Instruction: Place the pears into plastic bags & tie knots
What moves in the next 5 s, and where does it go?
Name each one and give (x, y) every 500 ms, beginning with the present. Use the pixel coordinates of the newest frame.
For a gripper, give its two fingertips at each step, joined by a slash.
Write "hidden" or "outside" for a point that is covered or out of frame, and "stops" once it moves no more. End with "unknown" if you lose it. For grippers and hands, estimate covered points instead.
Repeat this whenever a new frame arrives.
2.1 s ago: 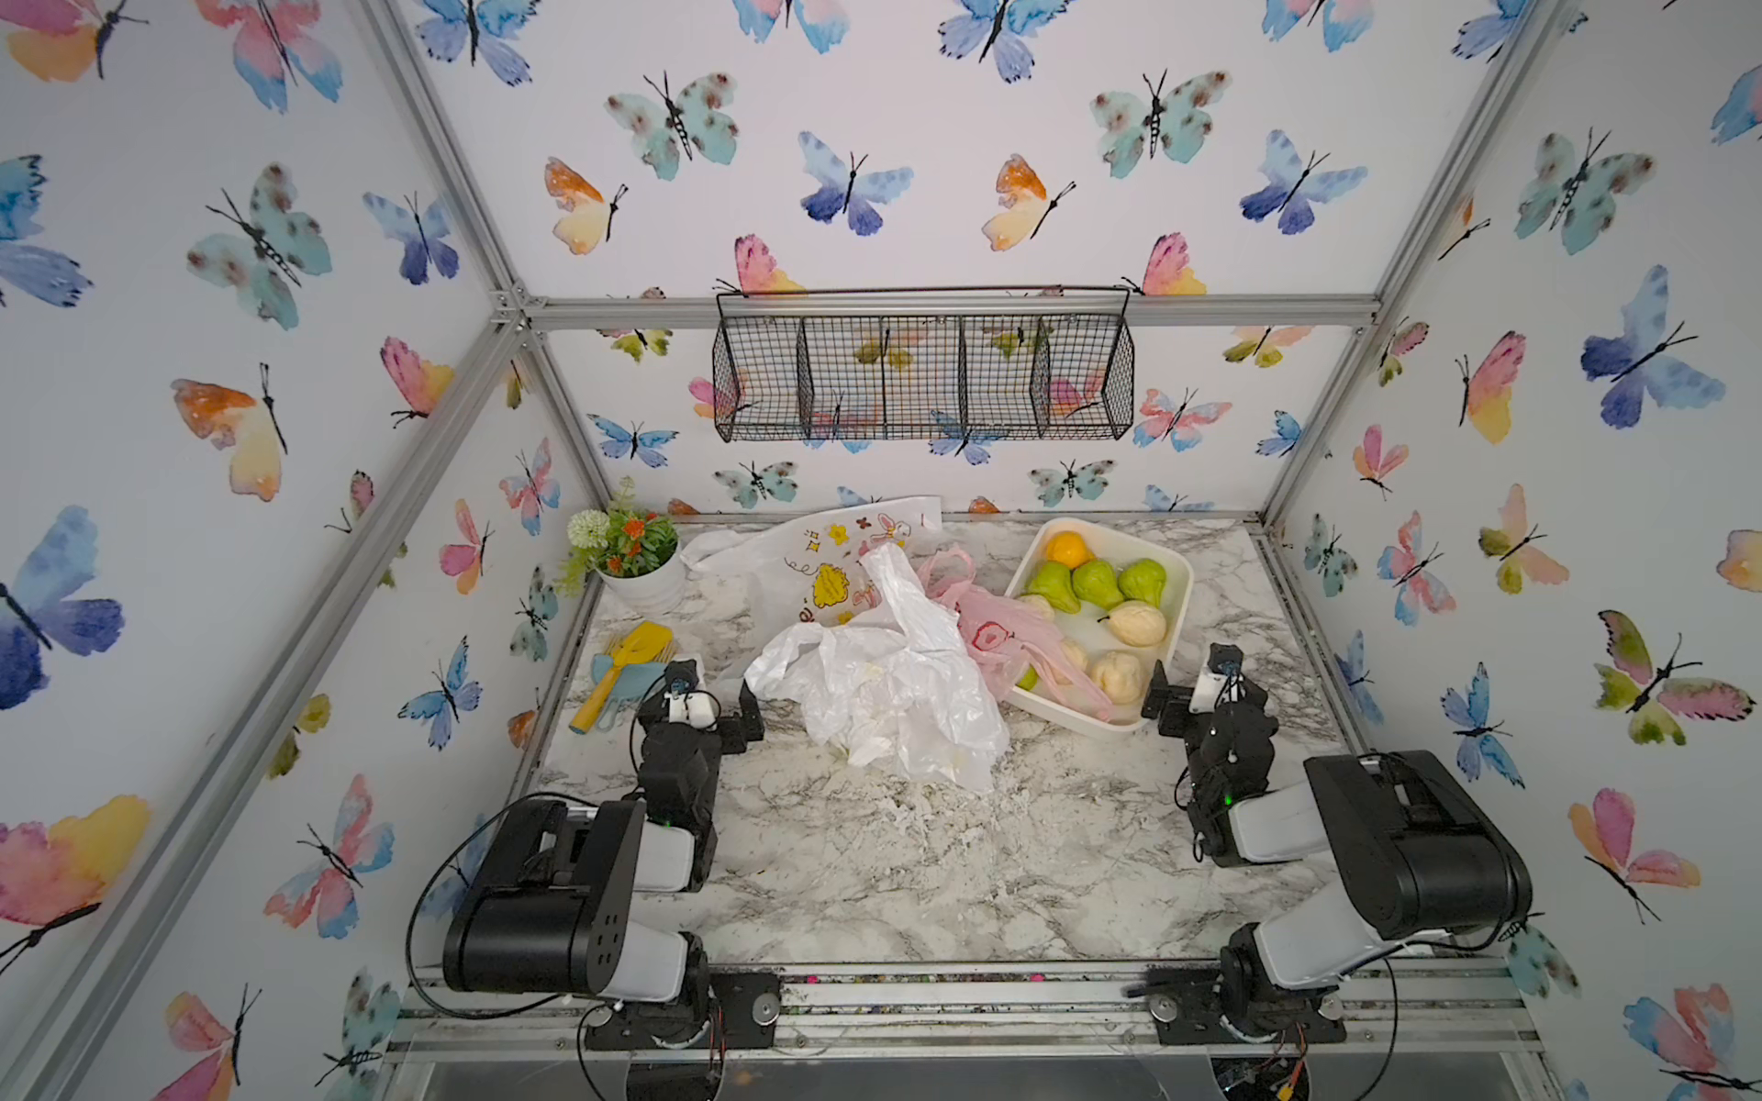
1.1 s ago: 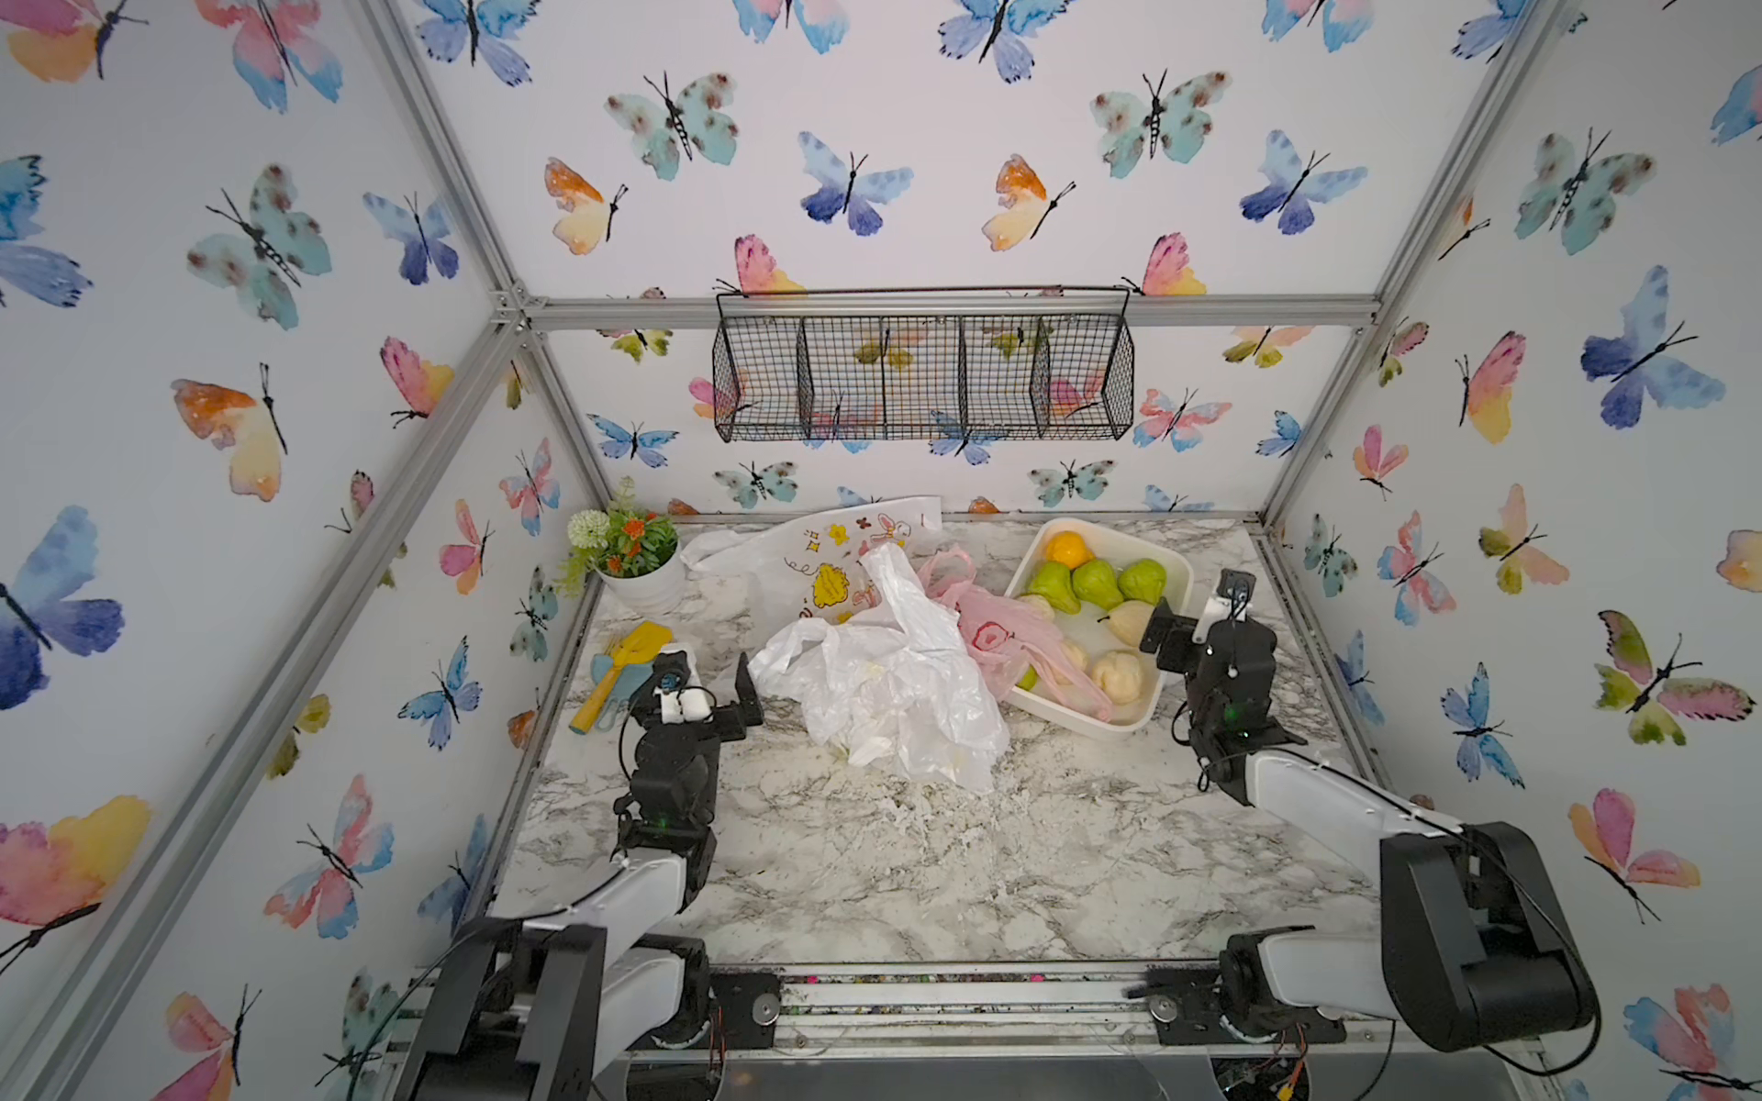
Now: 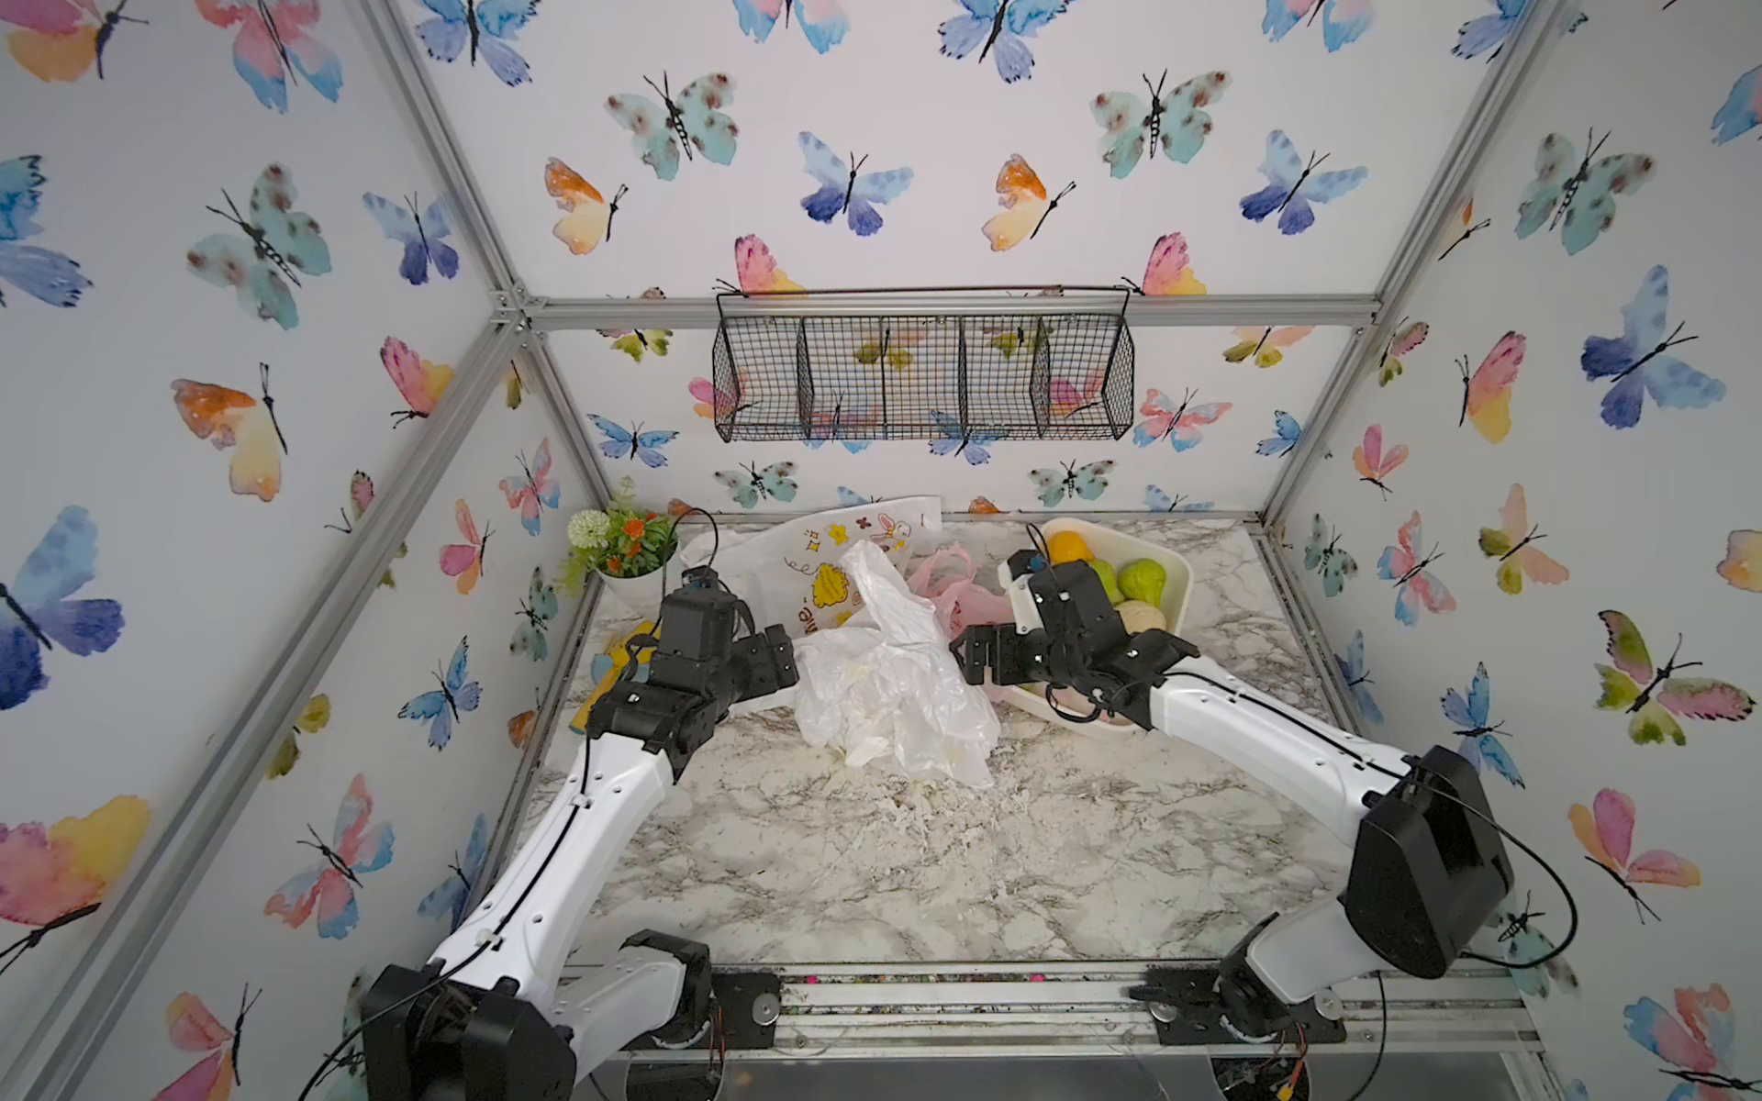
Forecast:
white plastic bag: (889, 683) (855, 720) (822, 757) (801, 779) (801, 779) (801, 779) (801, 779) (801, 779) (801, 779) (790, 784) (757, 801)
pink plastic bag: (983, 633) (976, 634) (970, 635) (969, 642) (967, 646) (889, 596) (896, 623) (917, 661) (917, 652) (906, 655) (911, 675)
beige pear: hidden hidden hidden (1060, 661) (1060, 661) (1060, 661) (1060, 661) (1065, 663) (1052, 592) (936, 680) (969, 694)
robot's left gripper: (724, 663)/(791, 646) (674, 657)/(740, 631) (619, 587)/(693, 558) (910, 594)/(983, 605) (943, 592)/(952, 595) (915, 418)/(919, 419) (924, 504)/(927, 506) (927, 525)/(929, 527) (941, 531)/(943, 532) (950, 520)/(952, 520) (975, 543)/(978, 543)
robot's right gripper: (952, 643)/(1011, 640) (866, 585)/(925, 578) (768, 619)/(824, 604) (1028, 620)/(1093, 623) (1061, 626)/(1125, 635) (1107, 622)/(1160, 639) (1041, 633)/(1097, 639) (1042, 644)/(1087, 647) (1039, 575)/(1070, 588) (912, 645)/(928, 667) (940, 652)/(980, 668)

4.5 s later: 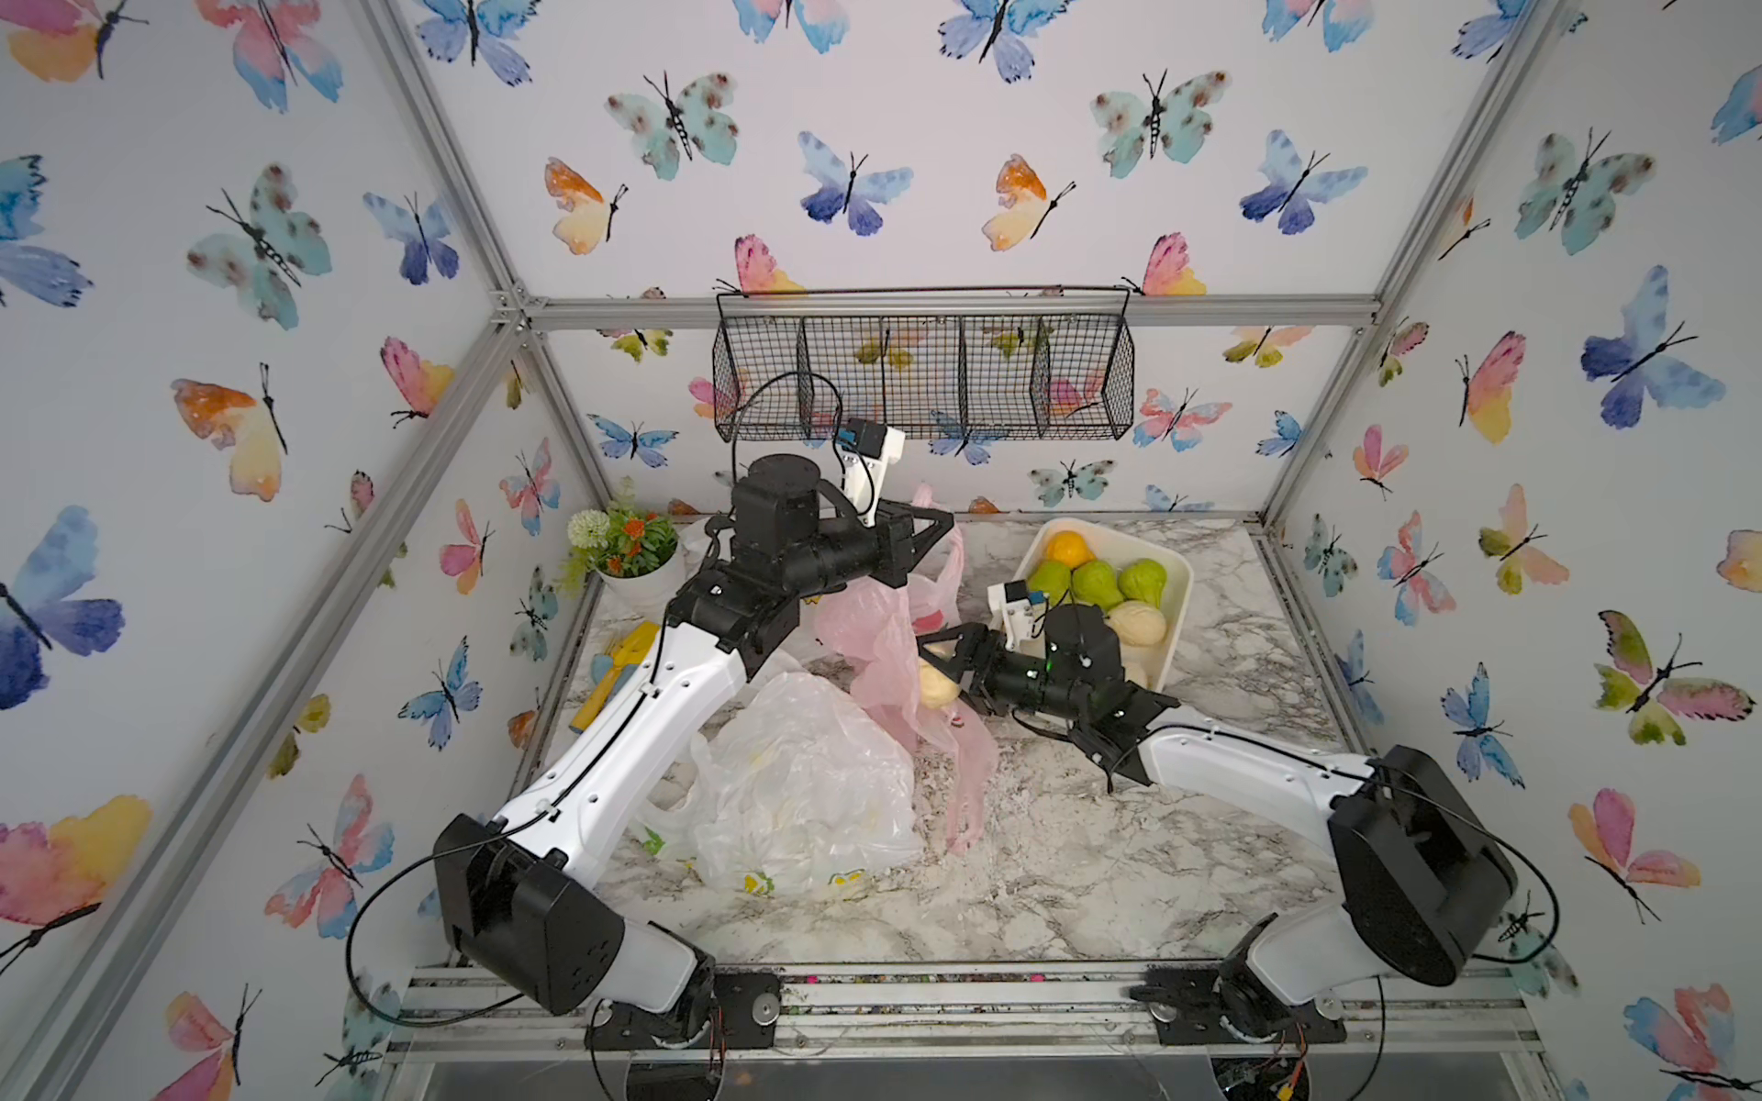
white plastic bag: (790, 784) (757, 801) (741, 815) (727, 826) stops
pink plastic bag: (906, 655) (911, 675) (922, 691) (925, 674) stops
beige pear: (936, 680) (969, 694) hidden hidden hidden hidden hidden hidden hidden hidden hidden
beige pear: hidden hidden (1027, 619) hidden hidden (1030, 619) (1030, 619) (1037, 630) (1000, 616) (934, 656) (936, 673)
robot's left gripper: (950, 520)/(952, 520) (975, 543)/(978, 543) (1016, 559)/(1018, 559) (979, 549)/(980, 549) (920, 550)/(922, 549) (920, 563)/(921, 562) (913, 566)/(915, 565) (913, 567)/(915, 567) (923, 556)/(925, 556) stops
robot's right gripper: (912, 645)/(928, 667) (940, 652)/(980, 668) (877, 654)/(892, 680) (920, 651)/(967, 666) (947, 626)/(1007, 626) (1077, 630)/(1138, 637) (1020, 590)/(1070, 606) (1014, 600)/(1054, 615) (1021, 574)/(1060, 579) (900, 645)/(933, 657) (936, 621)/(990, 630)

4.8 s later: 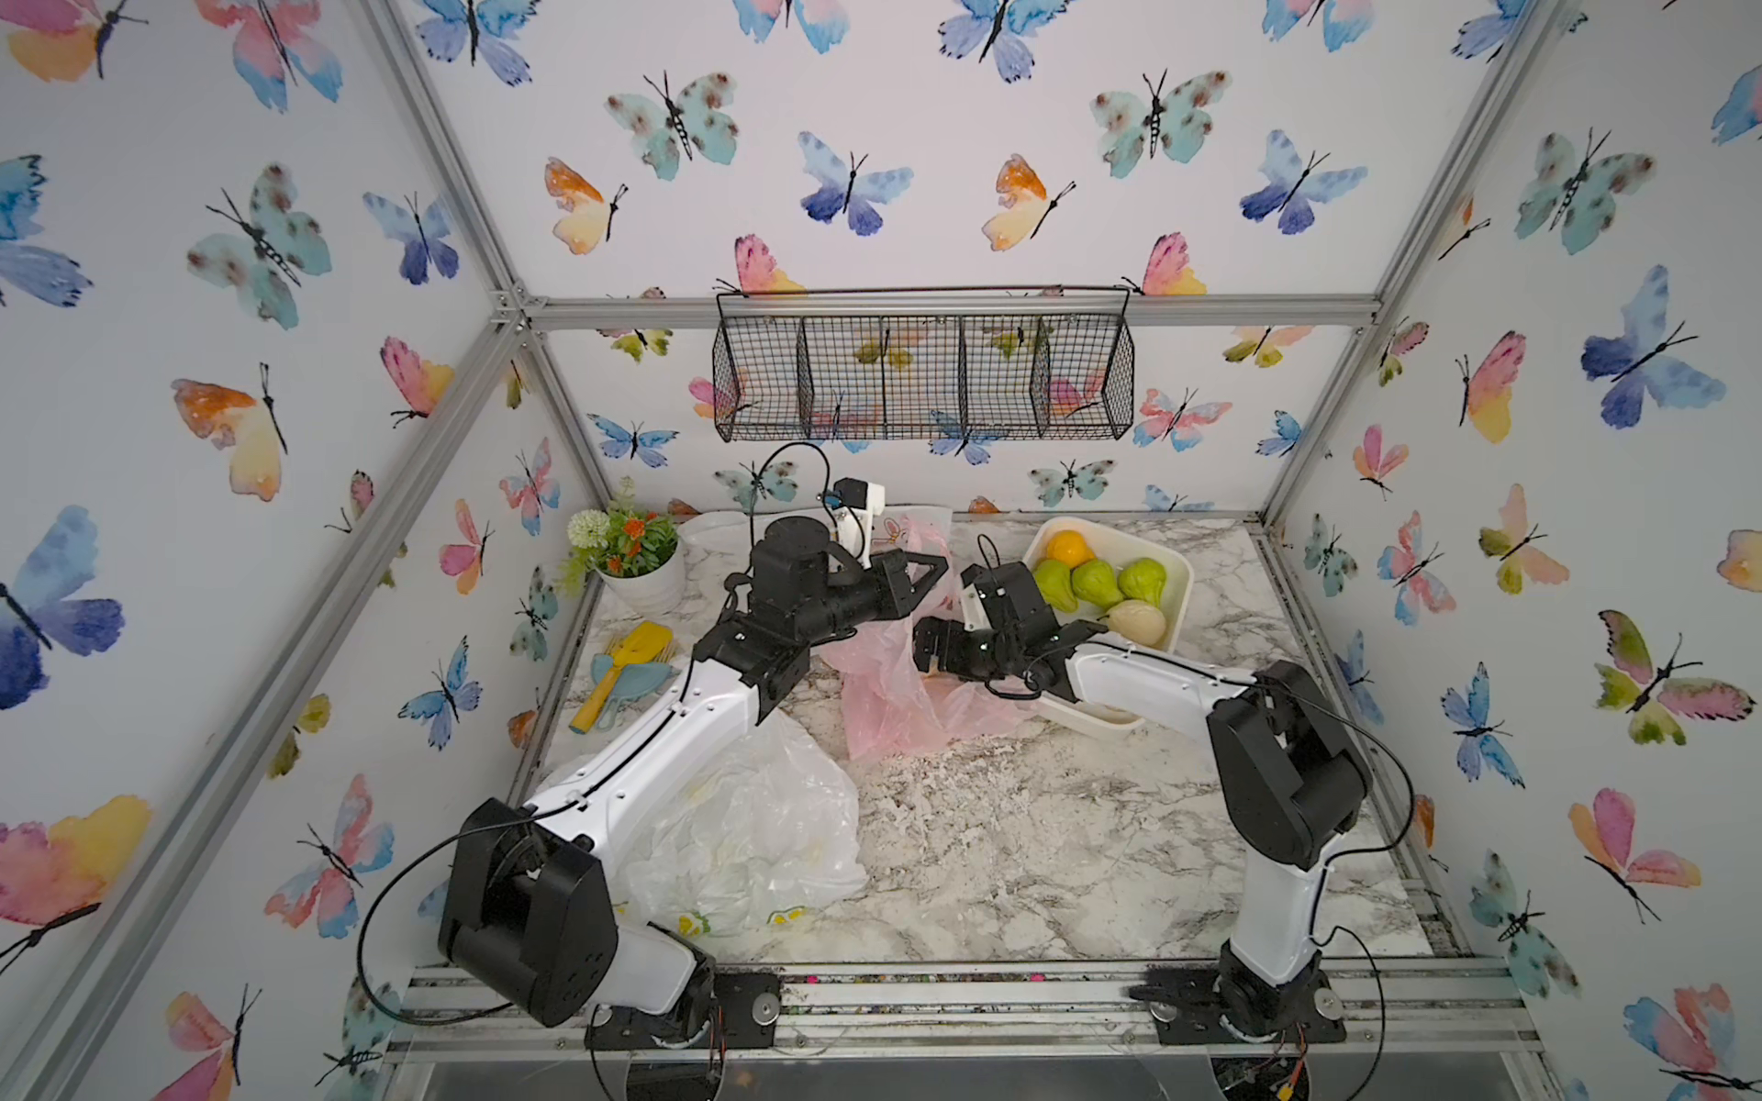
pink plastic bag: (920, 669) (926, 671) (932, 674) (932, 674) (927, 673) (915, 672) (901, 673) (901, 679) (900, 675) (946, 684) (999, 690)
beige pear: (939, 674) (931, 671) (924, 667) (922, 666) (919, 666) (911, 684) (906, 721) (906, 728) (912, 729) hidden hidden
beige pear: hidden hidden (1112, 691) hidden hidden (1067, 638) (941, 666) (938, 664) (938, 659) hidden hidden
robot's left gripper: (942, 564)/(944, 563) (936, 573)/(938, 573) (941, 576)/(943, 576) (940, 576)/(942, 576) (913, 564)/(916, 563) (913, 558)/(915, 558) (918, 551)/(920, 550) (916, 558)/(919, 558) (917, 559)/(920, 559) (870, 503)/(872, 503) (944, 597)/(947, 598)
robot's right gripper: (895, 644)/(943, 658) (1049, 599)/(1117, 611) (1074, 681)/(1142, 684) (1082, 653)/(1128, 658) (1107, 610)/(1152, 621) (975, 584)/(1012, 590) (894, 639)/(943, 649) (1015, 623)/(1081, 644) (1009, 632)/(1031, 640) (1037, 479)/(1039, 479) (1060, 502)/(1061, 501)

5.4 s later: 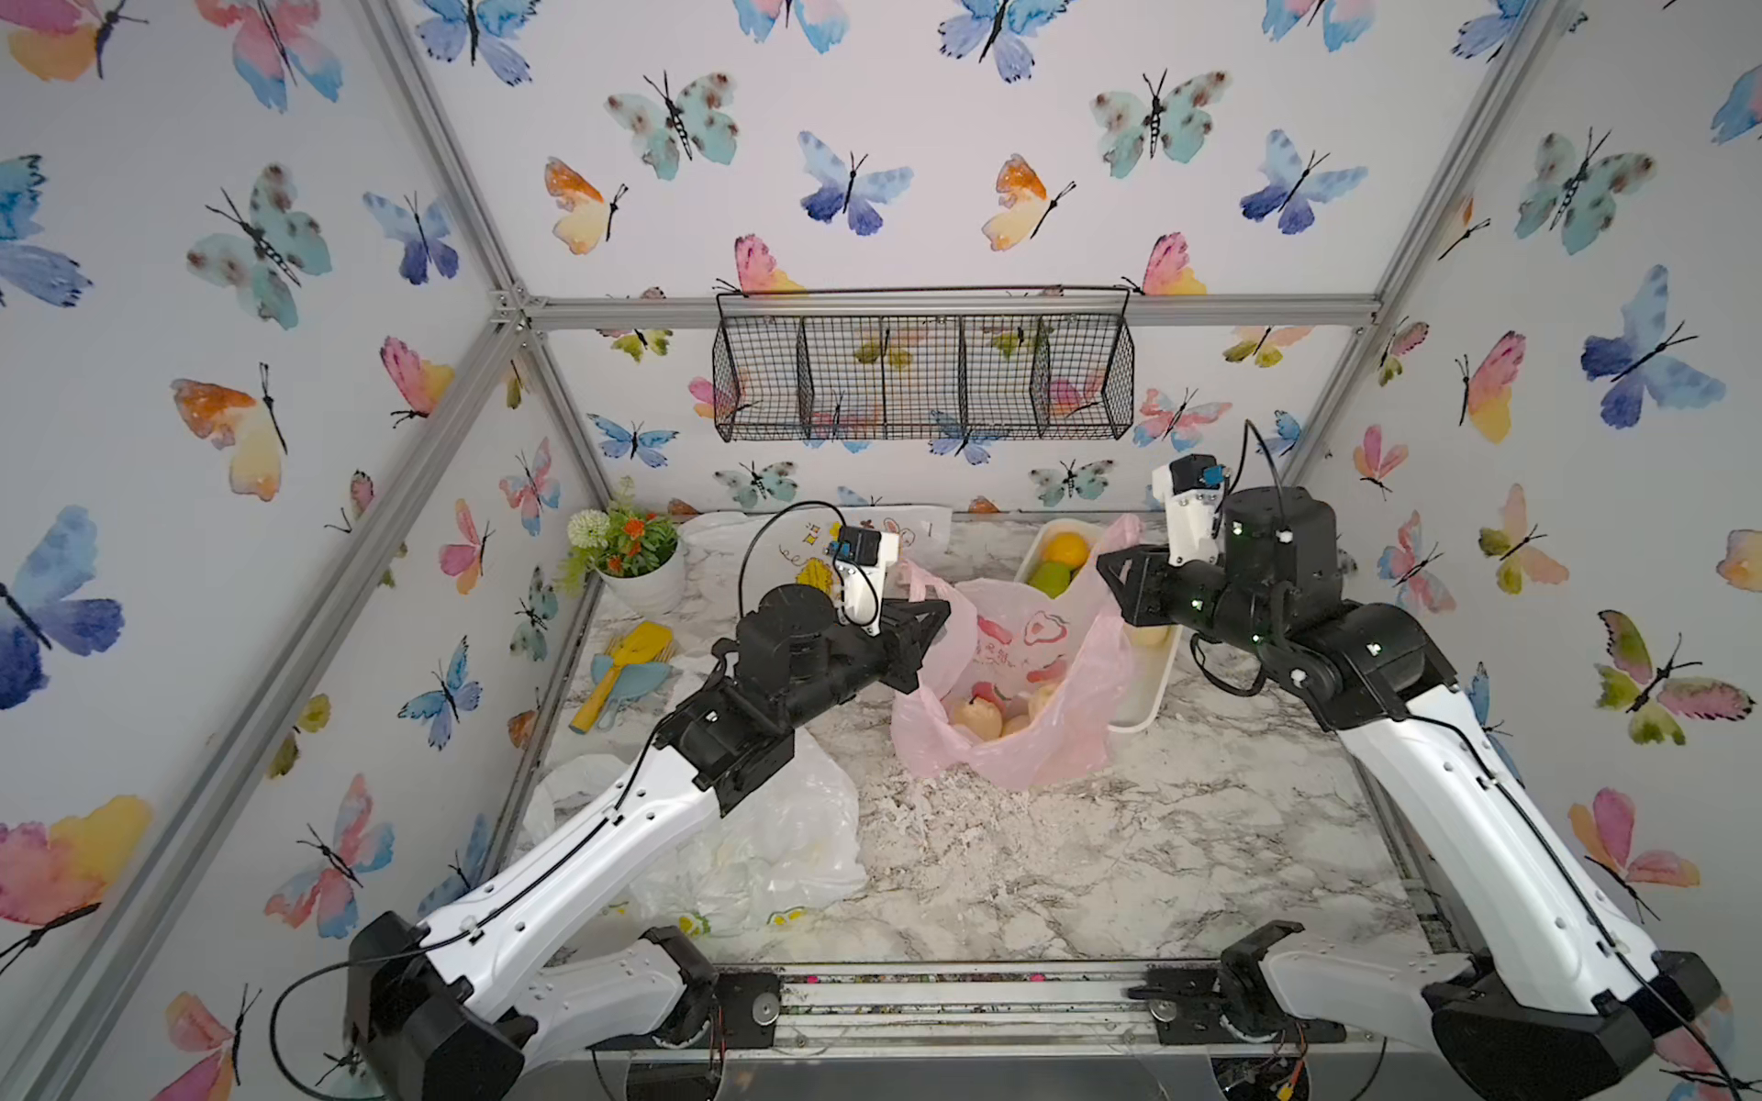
pink plastic bag: (1016, 677) (1003, 694) (1001, 694) (999, 694) (998, 696) (997, 698) (996, 698) (995, 696) (992, 697) (998, 734) (1005, 754)
beige pear: (1041, 707) hidden hidden (1021, 735) (1021, 736) (1021, 737) (1028, 736) (1044, 731) (1054, 735) hidden hidden
robot's left gripper: (945, 607)/(948, 608) (957, 595)/(959, 597) (930, 624)/(931, 626) (938, 632)/(939, 635) (935, 632)/(936, 635) (935, 632)/(936, 635) (933, 634)/(934, 637) (933, 634)/(934, 637) (878, 595)/(913, 632) (893, 569)/(924, 615) (936, 599)/(937, 605)
robot's right gripper: (1097, 563)/(1109, 563) (1124, 479)/(1175, 472) (966, 552)/(991, 528) (923, 589)/(939, 551) (913, 590)/(929, 550) (900, 595)/(916, 556) (892, 618)/(906, 577) (881, 576)/(896, 548) (890, 537)/(894, 530) (889, 564)/(890, 559) (886, 574)/(886, 568)

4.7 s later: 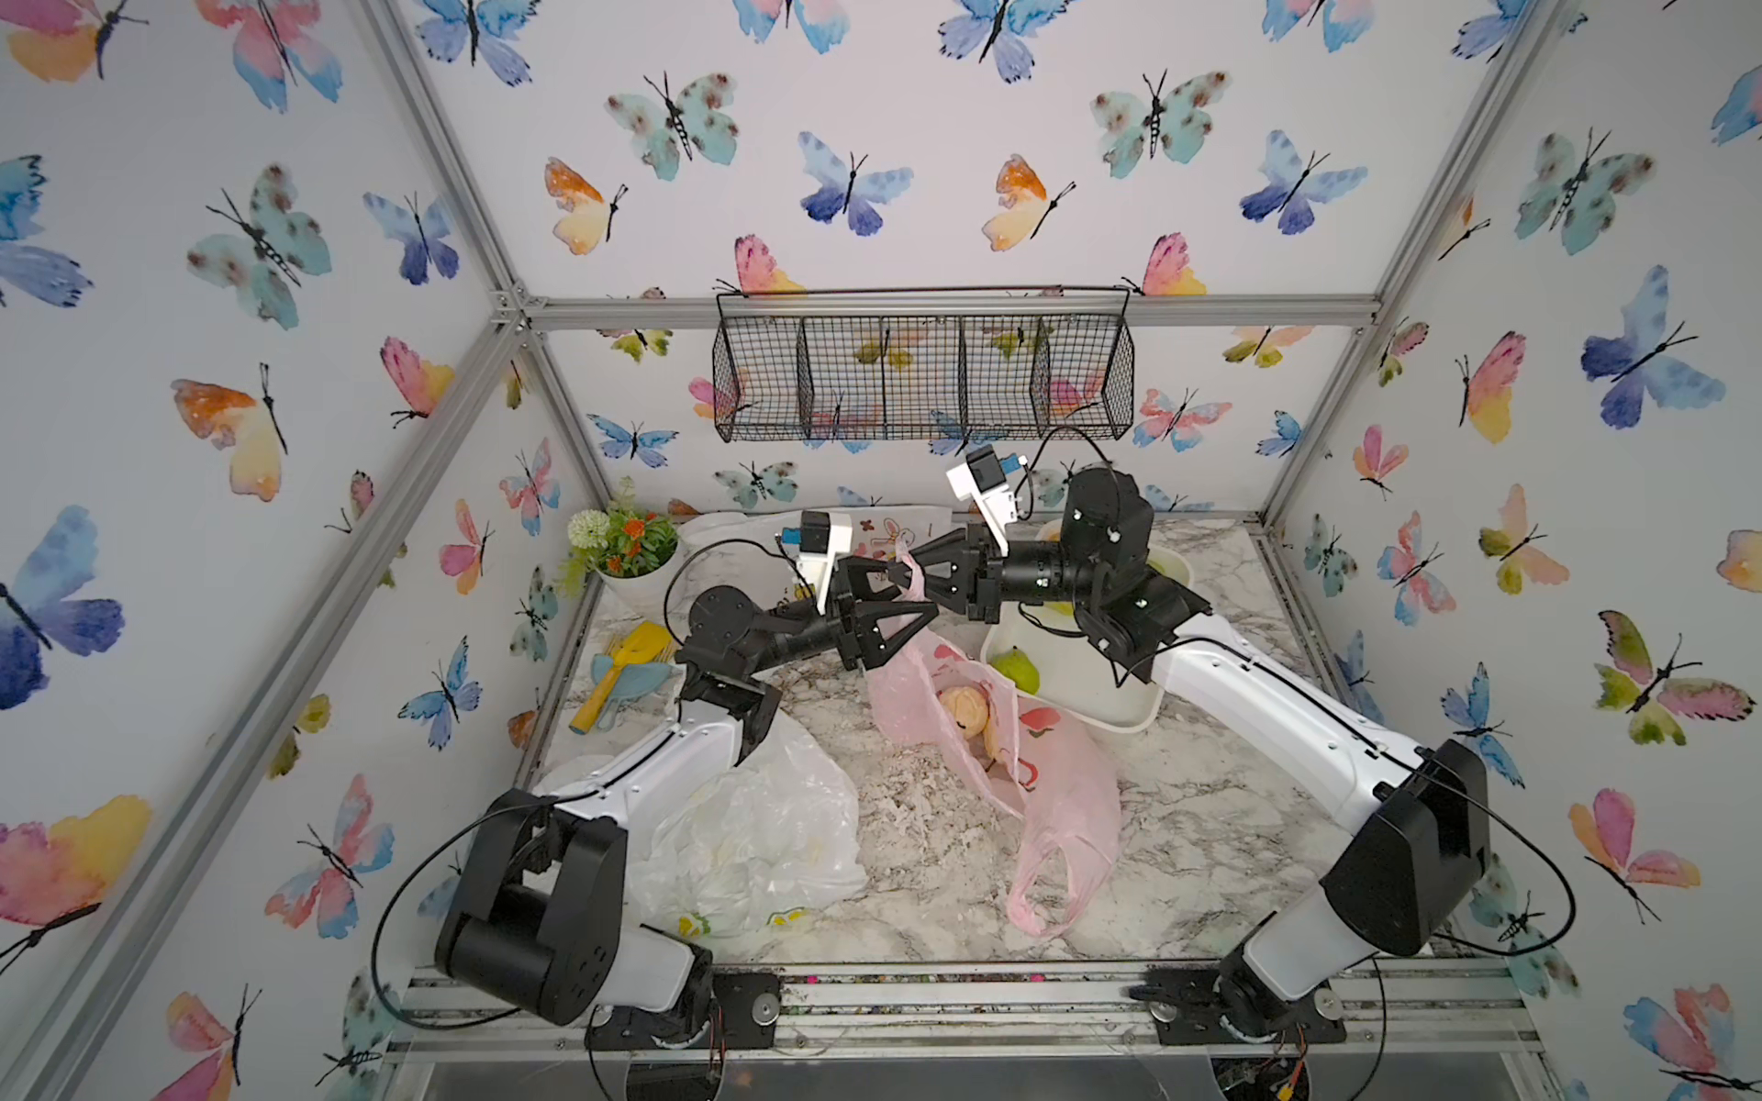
pink plastic bag: (1005, 754) (1005, 754) (938, 718) (903, 699) (903, 700) (904, 701) (909, 694) (931, 701) (964, 741) stops
robot's left gripper: (923, 572)/(935, 605) (936, 600)/(936, 602) (840, 525)/(841, 525) (832, 542)/(833, 542) (832, 547)/(834, 547) (836, 549)/(838, 548) (845, 547)/(847, 546) (880, 576)/(882, 577) (954, 656)/(960, 666) (946, 630)/(958, 664) (961, 632)/(968, 658)
robot's right gripper: (888, 580)/(888, 574) (885, 568)/(886, 556) (1058, 534)/(1092, 522) (972, 744)/(1015, 689) (858, 812)/(889, 725) (828, 799)/(859, 715) (860, 750)/(876, 705) (934, 683)/(935, 682) (969, 674)/(969, 673) (955, 682)/(955, 682) (951, 681)/(951, 679)

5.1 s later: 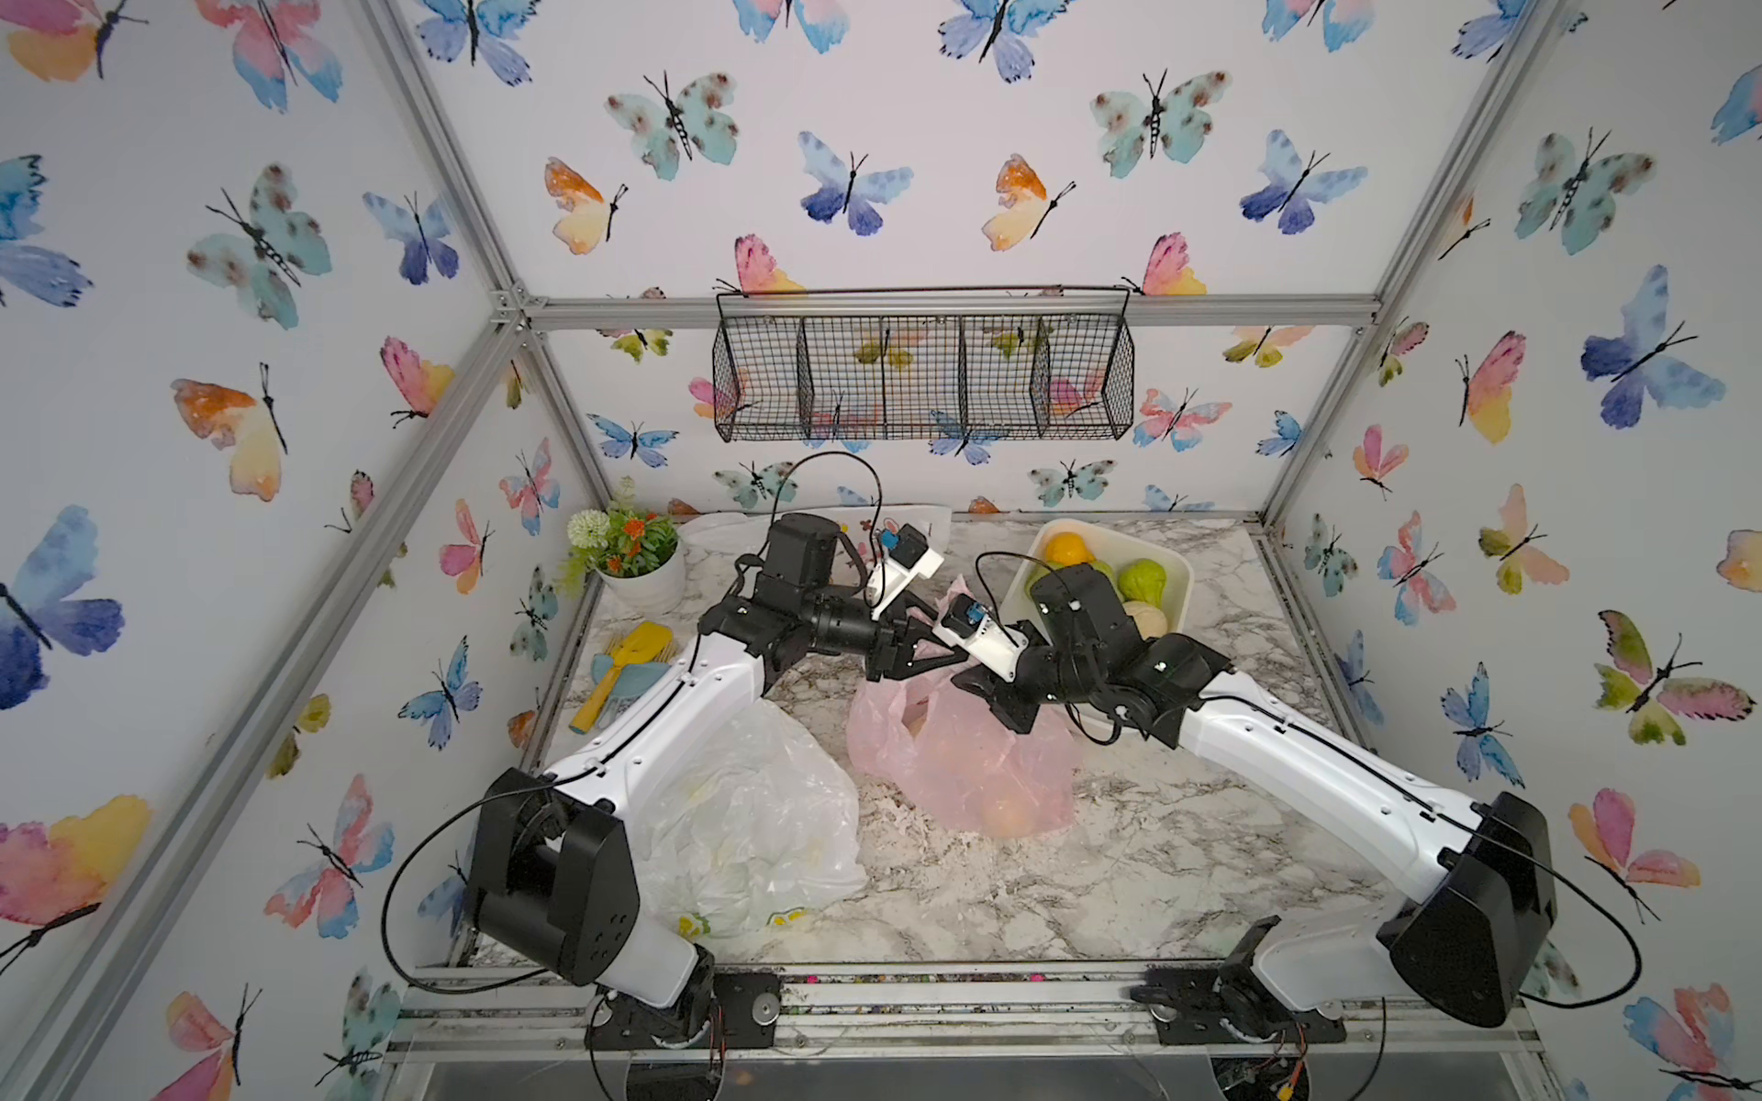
robot's left gripper: (963, 636)/(967, 653) (957, 638)/(957, 640) (955, 631)/(956, 633) (954, 631)/(955, 633) (952, 632)/(954, 635) (951, 635)/(953, 638) (940, 629)/(945, 638) (940, 643)/(941, 645) (927, 636)/(934, 651) (925, 639)/(938, 663) (943, 664)/(944, 665)
robot's right gripper: (950, 683)/(952, 677) (988, 637)/(1019, 605) (960, 585)/(978, 580) (950, 592)/(966, 585) (947, 599)/(965, 588) (937, 613)/(951, 602) (954, 610)/(954, 609) (914, 714)/(915, 714) (914, 718)/(915, 717) (924, 706)/(925, 706) (925, 709)/(936, 696)

